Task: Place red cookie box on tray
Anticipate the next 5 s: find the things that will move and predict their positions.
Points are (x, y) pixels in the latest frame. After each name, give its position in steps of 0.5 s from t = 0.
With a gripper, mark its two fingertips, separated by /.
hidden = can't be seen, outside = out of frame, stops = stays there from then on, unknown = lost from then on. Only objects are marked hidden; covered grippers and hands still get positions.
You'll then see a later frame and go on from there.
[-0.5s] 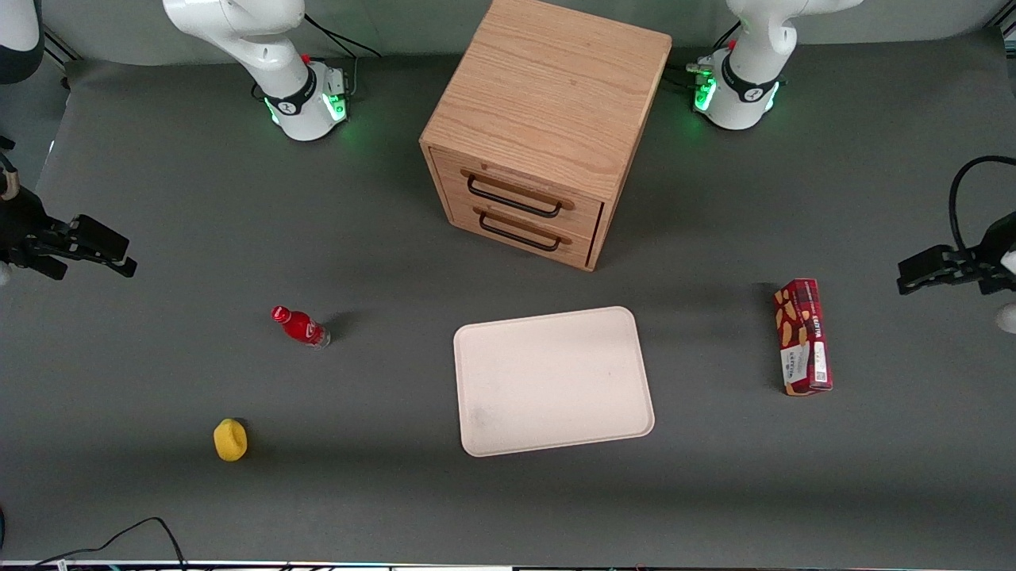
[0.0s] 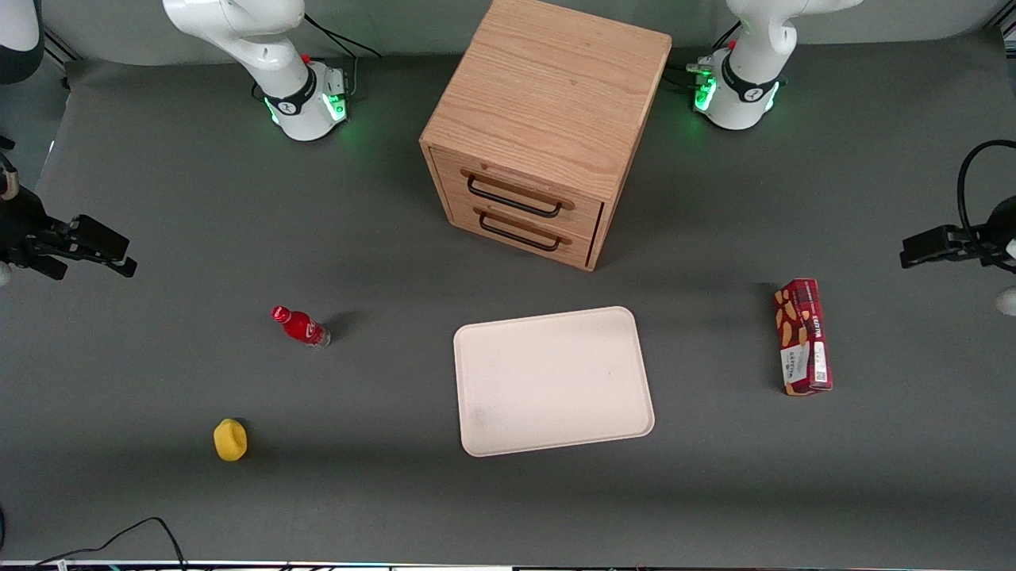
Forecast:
red cookie box: (802, 336) (802, 336) (802, 336) (802, 336) (802, 336) (801, 337) (784, 343) (734, 349) (677, 358) (622, 366) (622, 366)
gripper: (905, 261)/(978, 259) (958, 180)/outside (951, 273)/outside (880, 346)/(937, 351) (803, 369)/(849, 374) (806, 334)/(824, 336) (793, 350)/(797, 350) (758, 352)/(762, 352) (656, 357)/(659, 357) (623, 364)/(626, 363) (621, 374)/(646, 370)

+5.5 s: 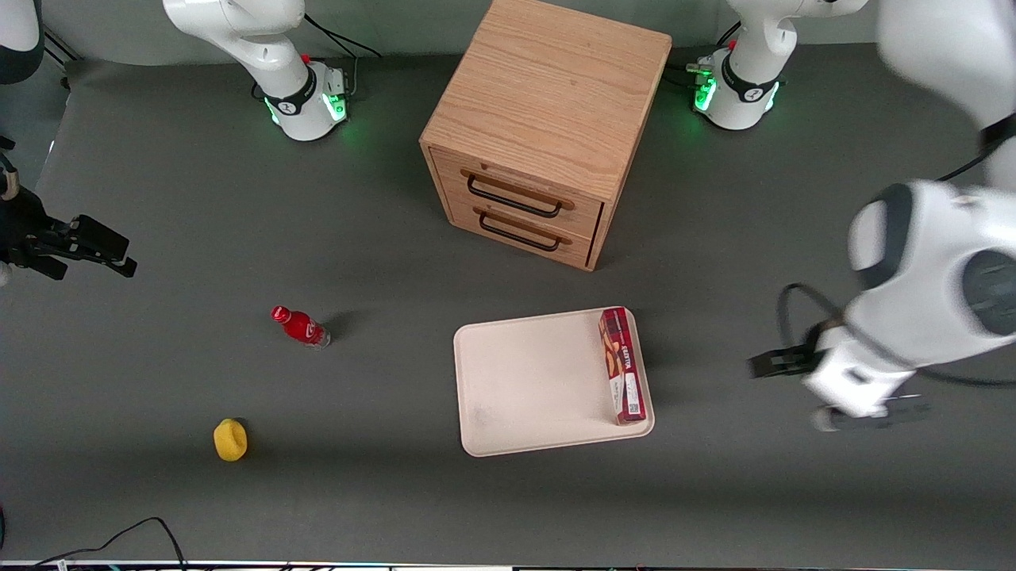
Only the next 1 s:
gripper: (755, 373)/(812, 365) (925, 307)/(997, 302) (944, 288)/(1014, 286)

